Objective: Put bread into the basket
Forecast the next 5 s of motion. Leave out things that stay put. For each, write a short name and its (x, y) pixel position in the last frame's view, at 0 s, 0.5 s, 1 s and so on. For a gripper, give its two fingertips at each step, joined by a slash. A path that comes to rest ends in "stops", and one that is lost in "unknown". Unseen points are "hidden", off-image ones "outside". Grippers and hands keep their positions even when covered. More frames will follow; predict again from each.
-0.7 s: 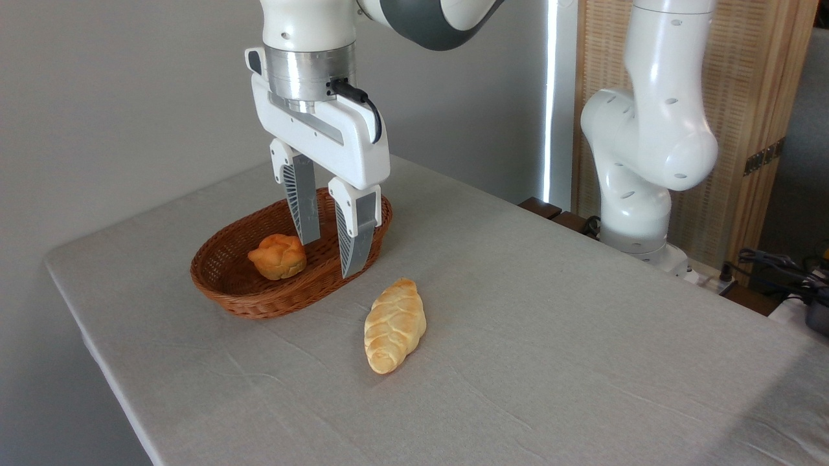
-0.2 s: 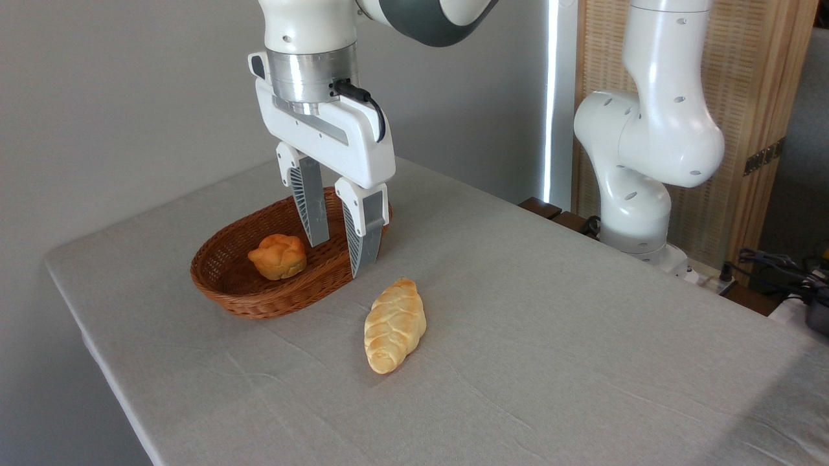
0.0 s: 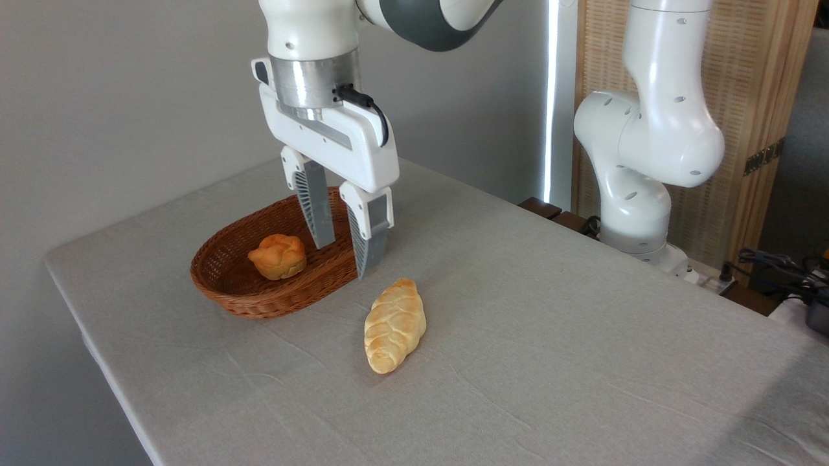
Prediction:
long braided bread: (394, 325) (394, 325) (395, 325) (400, 327) (406, 331) (382, 299) (323, 218) (298, 194) (297, 208) (297, 217) (297, 221)
robot gripper: (323, 247)/(364, 277) (344, 278)/(394, 302) (360, 301)/(415, 322) (373, 313)/(428, 335) (389, 321)/(436, 340) (372, 289)/(405, 304) (322, 210)/(342, 223) (300, 186)/(317, 200) (297, 199)/(315, 215) (288, 205)/(311, 222) (277, 205)/(307, 224)

